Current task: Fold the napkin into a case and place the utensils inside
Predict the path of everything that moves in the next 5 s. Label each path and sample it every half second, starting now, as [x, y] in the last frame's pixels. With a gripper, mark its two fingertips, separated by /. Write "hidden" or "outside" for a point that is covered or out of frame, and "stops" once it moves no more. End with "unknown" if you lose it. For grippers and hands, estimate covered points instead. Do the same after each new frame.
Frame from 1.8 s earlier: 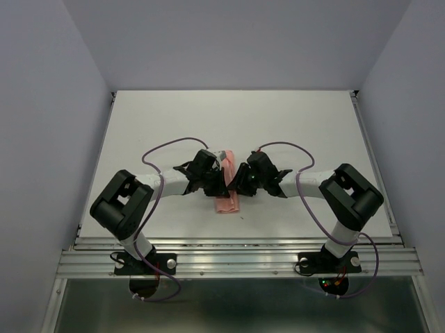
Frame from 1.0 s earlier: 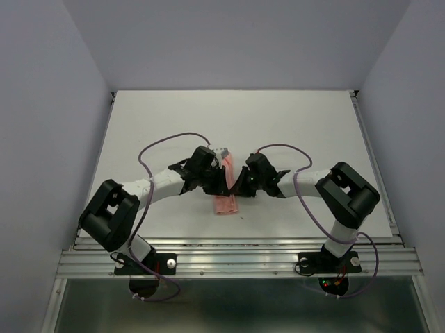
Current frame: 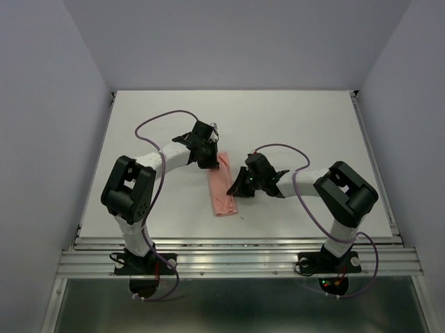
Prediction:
robot's left gripper: [219, 168]/[219, 168] [222, 184]/[222, 184] [227, 177]/[227, 177] [225, 167]/[225, 167] [226, 165]/[226, 165] [224, 162]/[224, 162] [227, 160]/[227, 160] [224, 156]/[224, 156] [223, 157]/[223, 157] [225, 160]/[225, 160] [233, 161]/[233, 161]

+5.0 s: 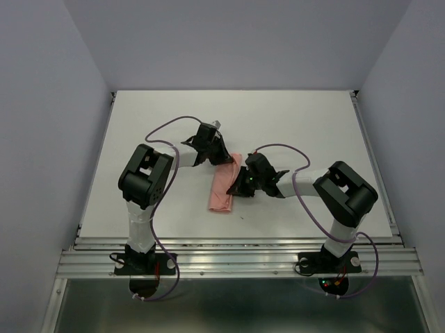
robot's left gripper: [233, 161]/[233, 161] [230, 161]/[230, 161] [222, 156]/[222, 156] [225, 165]/[225, 165] [234, 166]/[234, 166] [238, 166]/[238, 166] stops
robot's right gripper: [228, 193]/[228, 193] [228, 192]/[228, 192] [228, 192]/[228, 192] [229, 192]/[229, 192] [230, 192]/[230, 192] [230, 191]/[230, 191] [233, 185]/[244, 188] [254, 166]/[258, 166] [243, 157]/[247, 157] [239, 157]/[242, 157] [241, 158]/[241, 158]

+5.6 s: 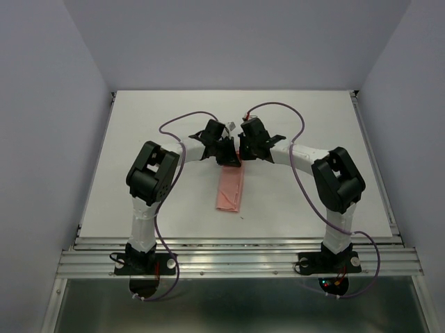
pink napkin: [231, 182] [232, 182] [234, 181] [231, 182] [230, 182] [228, 182] [227, 182] [225, 182] [221, 181] [217, 180] [213, 178]
robot's left gripper: [240, 165]/[240, 165] [241, 165]/[241, 165] [241, 164]/[241, 164] [229, 155]/[229, 155] [228, 155]/[228, 155] [230, 155]/[230, 155] [233, 154]/[233, 154] [233, 158]/[233, 158] [234, 158]/[234, 158] [234, 158]/[234, 158] [234, 152]/[234, 152]

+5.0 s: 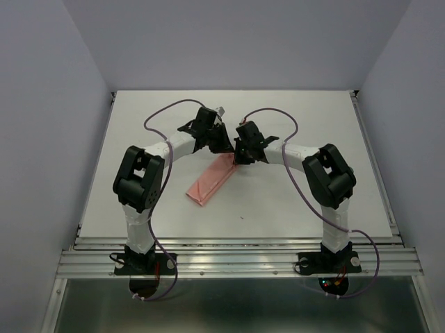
pink napkin: [213, 178] [214, 178] [216, 176] [216, 176] [216, 176] [217, 175] [239, 175] [260, 168] [256, 159] [245, 158] [239, 157]
robot's left gripper: [234, 151]/[234, 151] [219, 147]/[220, 147] [200, 152]/[204, 152] [211, 173]/[225, 179] [209, 180]/[220, 187] [216, 184]/[216, 184] [239, 175]/[239, 175] [257, 169]/[257, 169] [254, 159]/[254, 159] [237, 161]/[241, 157] [214, 152]/[224, 149]
robot's right gripper: [234, 162]/[234, 162] [229, 160]/[237, 161] [235, 142]/[244, 143] [266, 150]/[276, 153] [266, 155]/[276, 157] [266, 155]/[276, 158] [278, 150]/[287, 154] [285, 147]/[295, 151] [288, 146]/[297, 150] [288, 146]/[297, 151] [298, 154]/[309, 160]

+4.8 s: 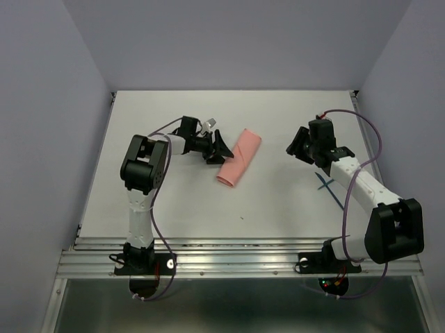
pink napkin: [239, 157] [239, 157] [240, 156] [242, 150] stops
teal spoon: [337, 178] [337, 178] [337, 178] [336, 176] [336, 170] [307, 160] [251, 181] [242, 191] [246, 192] [238, 196] [227, 194]
robot's left gripper: [227, 162]/[234, 156] [221, 150]/[221, 150] [227, 177]/[227, 177] [231, 166]/[231, 166] [229, 161]/[229, 161] [226, 140]/[226, 140] [204, 124]/[204, 124] [204, 130]/[204, 129] [204, 147]/[204, 147] [195, 146]/[198, 145] [195, 162]/[203, 161]
robot's right gripper: [289, 149]/[298, 153] [301, 164]/[310, 170] [321, 169]/[331, 177] [326, 183]/[331, 187] [329, 183]/[329, 183] [312, 166]/[312, 166] [257, 191]/[257, 191] [246, 207]/[251, 202] [247, 195]/[257, 188] [238, 191]/[238, 191] [224, 195]/[224, 195]

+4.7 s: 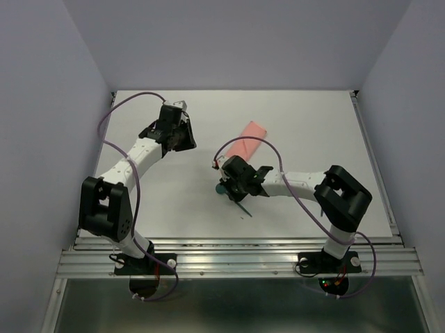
teal spoon: [232, 198] [225, 191] [222, 174] [220, 175] [209, 173] [186, 178] [177, 189] [172, 190] [171, 190] [171, 190] [168, 187]
robot's left gripper: [191, 146]/[196, 145] [194, 159]/[204, 158] [201, 160]/[208, 156] [206, 158]/[210, 155] [208, 154]/[208, 154] [184, 157]/[184, 157] [178, 172]/[187, 165] [175, 158]/[191, 145] [170, 197]/[184, 183] [168, 198]/[180, 183] [157, 179]/[167, 165]
robot's right gripper: [231, 196]/[231, 196] [223, 190]/[223, 190] [218, 172]/[218, 172] [216, 172]/[216, 172] [212, 173]/[219, 170] [222, 169]/[235, 164] [227, 175]/[240, 171] [221, 188]/[234, 182] stops

